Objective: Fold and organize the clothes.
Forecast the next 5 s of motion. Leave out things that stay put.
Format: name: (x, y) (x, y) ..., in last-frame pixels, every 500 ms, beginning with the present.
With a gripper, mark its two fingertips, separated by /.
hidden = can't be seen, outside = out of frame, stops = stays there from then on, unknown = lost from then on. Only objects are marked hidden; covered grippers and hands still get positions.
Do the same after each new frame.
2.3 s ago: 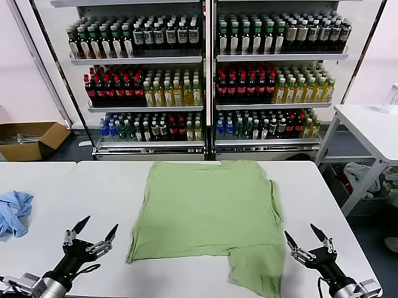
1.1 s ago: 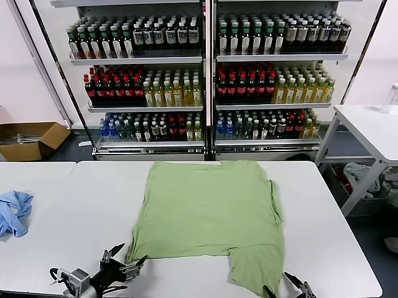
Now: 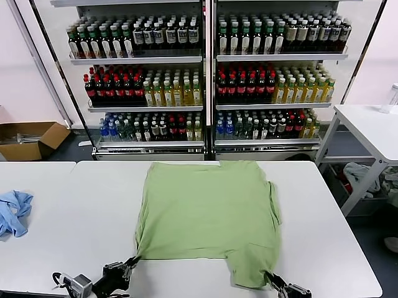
light green shirt: (211, 217) (210, 210) (209, 198) (208, 194) (208, 194) (208, 194) (208, 195) (208, 200) (204, 216) (200, 227) (199, 230)
robot's left gripper: (138, 255)/(139, 255) (140, 234)/(141, 235) (144, 212)/(145, 212) (142, 204)/(144, 205) (131, 204)/(144, 208) (133, 209)/(152, 215) (139, 213)/(146, 215) (140, 221)/(141, 221) (128, 237)/(129, 237) (113, 253)/(117, 254) (102, 241)/(120, 247)
robot's right gripper: (271, 268)/(269, 268) (273, 232)/(271, 233) (267, 198)/(265, 198) (254, 183)/(250, 183) (274, 191)/(258, 195) (283, 214)/(266, 218) (278, 218)/(273, 219) (277, 225)/(276, 226) (278, 246)/(276, 247) (280, 258)/(273, 260) (295, 233)/(274, 240)

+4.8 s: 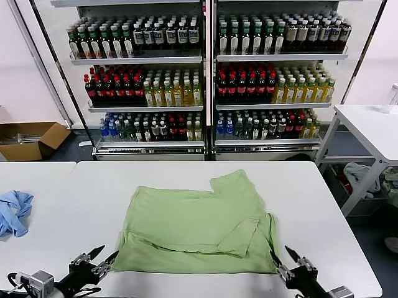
light green shirt: (199, 230) (199, 230) (199, 230) (199, 230) (199, 230) (199, 230) (199, 230) (199, 230) (199, 231) (198, 232) (199, 242)
robot's left gripper: (104, 248)/(116, 252) (104, 229)/(127, 238) (112, 214)/(132, 223) (117, 201)/(135, 208) (125, 190)/(143, 196) (133, 185)/(150, 191) (136, 188)/(152, 193) (146, 190)/(153, 193) (146, 187)/(147, 187) (136, 192)/(137, 192) (133, 218)/(135, 219)
robot's right gripper: (291, 245)/(274, 249) (294, 217)/(271, 224) (282, 188)/(262, 194) (270, 172)/(252, 178) (260, 172)/(243, 178) (255, 170)/(238, 177) (249, 175)/(239, 179) (243, 178)/(241, 179) (244, 173)/(242, 173) (253, 181)/(252, 182) (267, 213)/(265, 214)

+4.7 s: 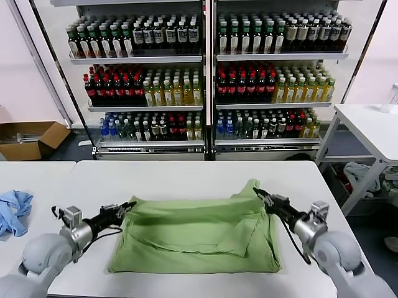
light green shirt: (198, 235) (200, 246) (201, 247) (202, 247) (203, 247) (203, 247) (176, 244) (130, 233) (137, 235) (149, 239) (148, 240)
robot's left gripper: (135, 200)/(136, 200) (132, 228)/(134, 229) (117, 226)/(131, 232) (112, 231)/(136, 234) (114, 242)/(134, 243) (128, 246)/(134, 246) (115, 237)/(116, 237) (50, 204)/(52, 204) (107, 206)/(108, 206) (160, 223)/(162, 224) (173, 229)/(187, 235)
robot's right gripper: (258, 191)/(257, 192) (271, 225)/(270, 225) (298, 217)/(285, 220) (332, 209)/(307, 212) (342, 207)/(316, 209) (342, 203)/(316, 205) (340, 201)/(314, 202) (337, 201)/(312, 202) (336, 205)/(311, 207) stops

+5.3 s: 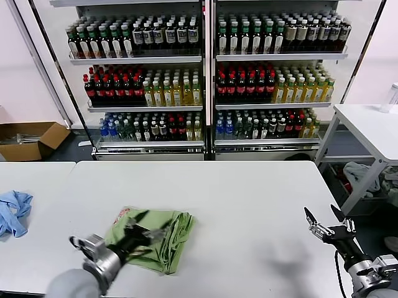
light green shirt: (148, 240) (149, 240) (150, 240) (136, 236) (113, 229) (95, 222) (100, 213) (126, 213) (168, 217) (187, 220) (191, 221)
robot's left gripper: (156, 216)/(178, 224) (112, 208)/(133, 211) (106, 221)/(126, 222) (120, 227)/(132, 228) (123, 224)/(124, 224) (62, 209)/(64, 208) (62, 193)/(64, 193) (150, 198)/(152, 198) (200, 203)/(203, 203) (199, 195)/(214, 195) (176, 190)/(198, 192)
robot's right gripper: (334, 208)/(309, 209) (331, 208)/(306, 210) (332, 207)/(307, 209) (333, 205)/(307, 207) (334, 202)/(308, 204) (332, 202)/(306, 204) (335, 204)/(309, 205) (334, 208)/(308, 209) (325, 208)/(299, 210) (295, 212)/(272, 216) (255, 222)/(234, 229)

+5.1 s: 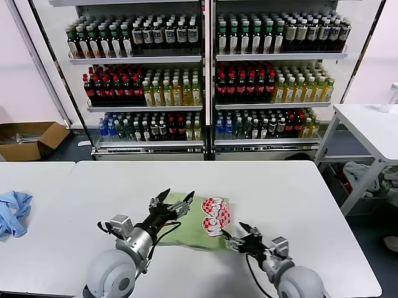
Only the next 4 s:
light green shirt: (192, 221) (192, 221) (207, 220) (226, 219) stops
robot's left gripper: (173, 190)/(195, 192) (163, 193)/(186, 194) (158, 191)/(181, 193) (155, 190)/(178, 191) (151, 189)/(174, 190) (149, 191)/(172, 192) (146, 189)/(169, 190) (119, 181)/(143, 181) (106, 182)/(131, 183)
robot's right gripper: (248, 223)/(228, 230) (225, 226)/(217, 229) (238, 222)/(237, 223) (271, 213)/(264, 216) (266, 199)/(246, 207) (239, 208)/(220, 217) (252, 189)/(231, 197) (301, 185)/(276, 189) (318, 193)/(292, 196)

